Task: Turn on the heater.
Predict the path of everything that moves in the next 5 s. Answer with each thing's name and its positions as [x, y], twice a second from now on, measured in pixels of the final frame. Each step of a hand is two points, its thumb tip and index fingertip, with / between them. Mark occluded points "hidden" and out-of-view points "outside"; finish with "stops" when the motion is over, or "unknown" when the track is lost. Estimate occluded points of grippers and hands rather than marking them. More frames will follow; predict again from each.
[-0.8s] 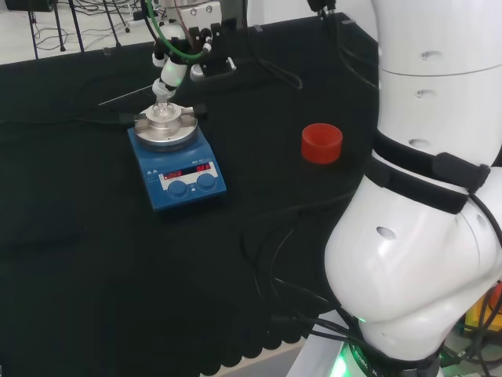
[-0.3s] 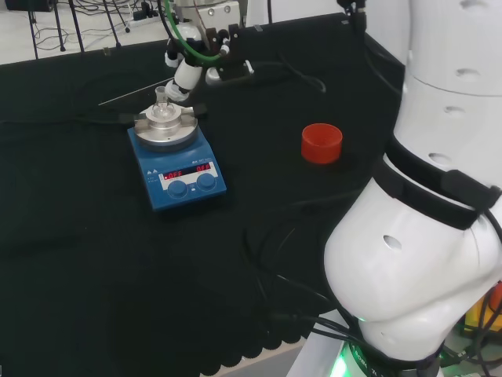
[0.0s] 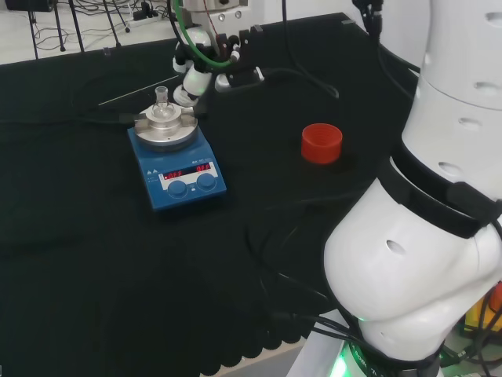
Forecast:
five-fingered robot hand: [183, 101]/[180, 70] [206, 130]/[194, 96] [209, 149]/[195, 119] [211, 160]/[197, 138] [209, 177]/[187, 152] [200, 191]/[172, 169] [200, 196]/[169, 175] [204, 195]/[174, 176] [204, 196]/[175, 179] [203, 199]/[176, 182] [206, 200]/[179, 185]

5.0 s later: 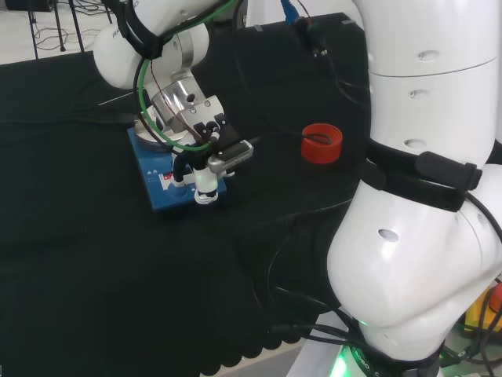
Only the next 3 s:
robot's hand: [210, 186] [210, 186] [209, 186] [210, 187] [210, 188] [214, 188] [215, 176]

